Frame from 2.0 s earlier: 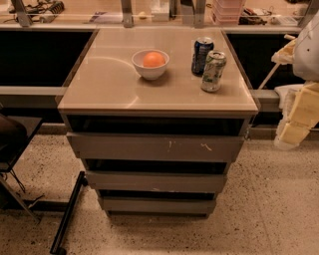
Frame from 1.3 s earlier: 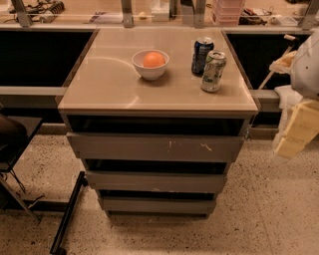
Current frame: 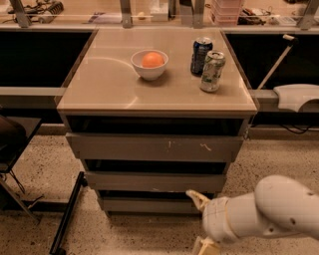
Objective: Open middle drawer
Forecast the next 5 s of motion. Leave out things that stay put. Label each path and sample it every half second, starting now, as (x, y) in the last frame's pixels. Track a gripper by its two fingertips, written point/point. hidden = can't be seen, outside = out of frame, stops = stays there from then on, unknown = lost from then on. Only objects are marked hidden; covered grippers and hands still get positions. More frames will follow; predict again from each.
robot gripper: (187, 192)/(192, 253) (190, 197)/(191, 253) (191, 186)/(188, 253) (187, 166)/(180, 230) (186, 165)/(179, 228) (186, 166)/(177, 223) (186, 166)/(175, 218) (184, 166)/(173, 217) (188, 160)/(175, 207) (189, 160)/(177, 206) (193, 159)/(179, 203)

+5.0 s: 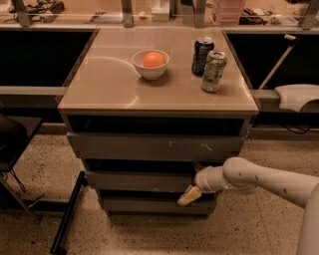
gray middle drawer: (157, 153) (157, 153) (157, 155) (156, 158) (156, 163) (155, 168) (155, 173) (154, 176) (154, 178) (154, 180) (154, 182)
robot gripper: (193, 159)/(179, 203) (188, 167)/(180, 193) (185, 173)/(183, 183) (184, 178)/(181, 186) (184, 184)/(181, 193) (184, 191)/(181, 201) (184, 198)/(181, 208) (185, 201)/(183, 211) (187, 203)/(184, 213) (188, 206)/(185, 216) (190, 208)/(187, 219)

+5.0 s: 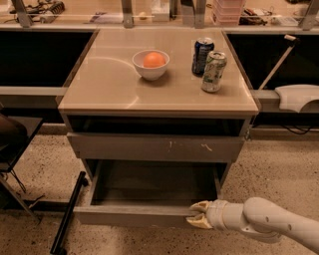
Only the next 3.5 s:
gray middle drawer: (154, 182) (154, 184) (154, 186) (154, 188) (154, 190) stops
robot gripper: (190, 208)/(187, 219) (191, 210)/(188, 222) (192, 213)/(189, 225) (193, 216)/(190, 228) (194, 219)/(191, 231) (195, 222)/(192, 234) (195, 222)/(192, 234) (198, 216)/(192, 237)

